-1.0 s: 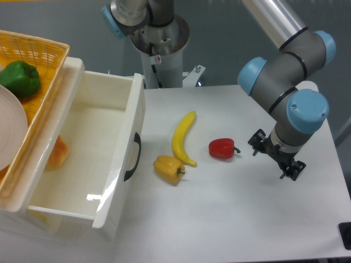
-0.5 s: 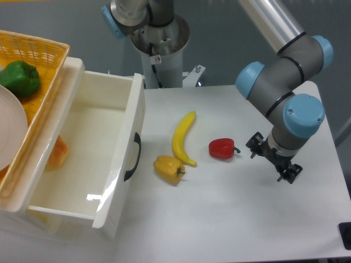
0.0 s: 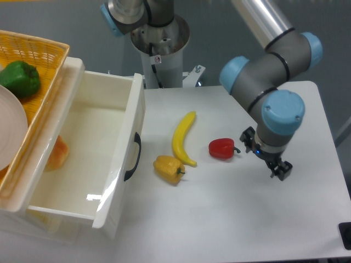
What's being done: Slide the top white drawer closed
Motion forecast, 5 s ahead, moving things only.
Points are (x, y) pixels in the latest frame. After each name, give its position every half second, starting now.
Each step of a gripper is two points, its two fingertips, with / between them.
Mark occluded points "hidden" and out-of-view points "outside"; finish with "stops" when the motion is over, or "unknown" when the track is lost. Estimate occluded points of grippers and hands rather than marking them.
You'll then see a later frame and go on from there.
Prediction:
white top drawer with black handle: (83, 150) (83, 150) (83, 150) (83, 150) (83, 150) (83, 150) (82, 150) (74, 149) (62, 148) (50, 147) (34, 146)
orange bread roll: (54, 153) (54, 153) (54, 153) (54, 153) (54, 153) (54, 153) (53, 153) (49, 153) (41, 151) hidden hidden
gripper: (272, 175)/(249, 151) (263, 155)/(235, 138) (247, 166)/(216, 156) (234, 177)/(208, 171) (183, 173)/(180, 172) (169, 168)/(169, 168) (150, 160)/(150, 160) (132, 159)/(132, 159) (122, 159)/(122, 159) (112, 158)/(112, 158) (93, 156)/(93, 156)

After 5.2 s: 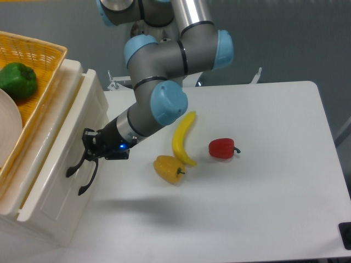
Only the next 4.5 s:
white top drawer with black handle: (27, 146) (16, 144) (12, 144) (11, 143) (8, 143) stops
white drawer cabinet: (33, 157) (26, 157) (22, 156) (21, 156) (18, 155) stops
yellow wicker basket: (18, 103) (12, 102) (8, 101) (7, 100) (5, 99) stops
green bell pepper: (17, 81) (10, 80) (6, 79) (5, 79) (2, 78) stops
gripper: (87, 157)/(87, 157) (76, 155)/(76, 155) (73, 156)/(72, 156) (74, 158)/(73, 157) (66, 155)/(65, 154) (92, 167)/(78, 161) (157, 173)/(124, 164) (223, 163)/(190, 157) (254, 166)/(225, 150) (278, 177)/(252, 158)

